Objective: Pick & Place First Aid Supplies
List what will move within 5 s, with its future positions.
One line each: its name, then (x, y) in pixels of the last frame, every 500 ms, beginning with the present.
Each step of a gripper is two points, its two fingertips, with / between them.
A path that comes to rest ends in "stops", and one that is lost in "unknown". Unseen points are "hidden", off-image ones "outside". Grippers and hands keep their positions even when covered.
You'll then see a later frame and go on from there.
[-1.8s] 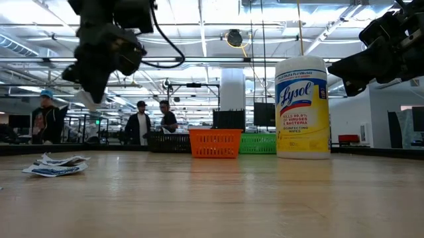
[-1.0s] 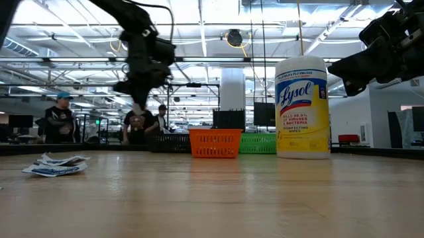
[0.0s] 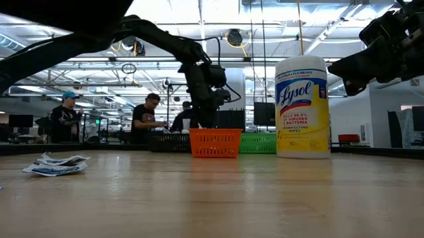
robot's left gripper: (211, 133)/(212, 132) (207, 135)/(214, 132) (200, 114)/(212, 109) (190, 112)/(203, 105) (139, 112)/(156, 105) (77, 114)/(99, 109) outside/(9, 93) outside outside outside outside

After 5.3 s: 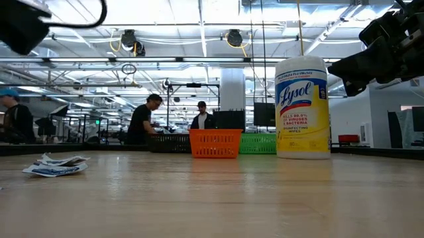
beige wrapped bandage: hidden (8, 66) (68, 94) (119, 103) (171, 107) (203, 110) hidden hidden hidden hidden hidden
robot's left gripper: outside outside (94, 98)/(94, 98) (116, 107)/(116, 107) (177, 103)/(177, 103) (218, 119)/(218, 119) (214, 127)/(221, 124) (193, 114)/(207, 109) (173, 118)/(186, 115) (114, 120)/(131, 117) (35, 122)/(56, 123)

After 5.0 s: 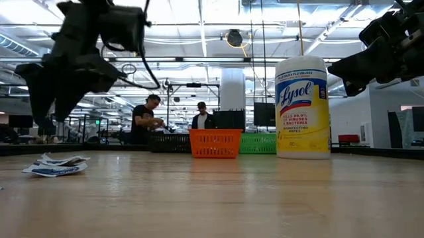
small white sachet: hidden hidden hidden hidden hidden hidden hidden (103, 103) (146, 106) (200, 109) hidden
robot's left gripper: (35, 122)/(56, 123) outside outside outside outside outside (15, 79)/(15, 78) (95, 102)/(95, 102) (139, 110)/(139, 110) (199, 110)/(199, 110) (216, 126)/(217, 126)

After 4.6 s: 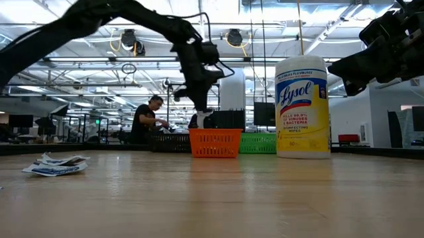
white and blue wipe packet: (55, 169) (55, 169) (55, 169) (55, 169) (55, 169) (55, 169) (57, 167) (60, 164) (62, 160) (79, 125) (102, 62)
robot's left gripper: (206, 112)/(206, 112) (215, 126)/(218, 125) (199, 121)/(214, 116) (173, 110)/(189, 108) (160, 108)/(181, 105) (115, 102)/(139, 98) (70, 96)/(98, 89) (45, 150)/(69, 158) (52, 180)/(67, 189) (55, 180)/(56, 180) (109, 73)/(110, 73)

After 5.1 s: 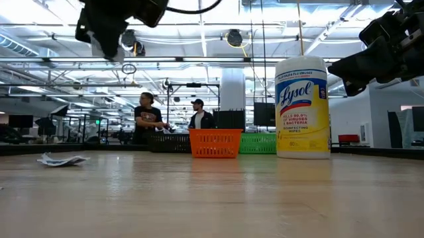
white and blue wipe packet: (106, 48) (129, 83) (136, 97) (183, 99) (206, 111) hidden hidden hidden hidden hidden hidden
robot's left gripper: (111, 63)/(111, 63) (127, 92)/(127, 91) (140, 104)/(140, 104) (184, 109)/(184, 109) (211, 120)/(211, 120) (211, 135)/(215, 133) (207, 122)/(218, 117) (192, 116)/(204, 113) (205, 90)/(216, 79) (177, 57)/(183, 30) (88, 61)/(94, 27)

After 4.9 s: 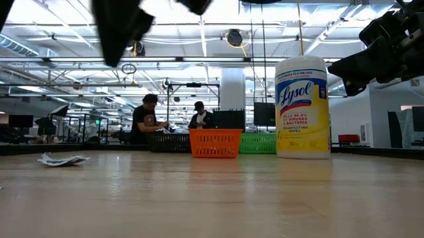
beige wrapped bandage: hidden hidden hidden hidden hidden (36, 99) (81, 50) (132, 90) (167, 106) (197, 118) hidden
robot's left gripper: (114, 64)/(121, 30) outside outside outside outside (55, 92)/(55, 92) (95, 63)/(95, 63) (138, 98)/(138, 98) (161, 108)/(161, 108) (197, 121)/(197, 121) (210, 125)/(212, 124)

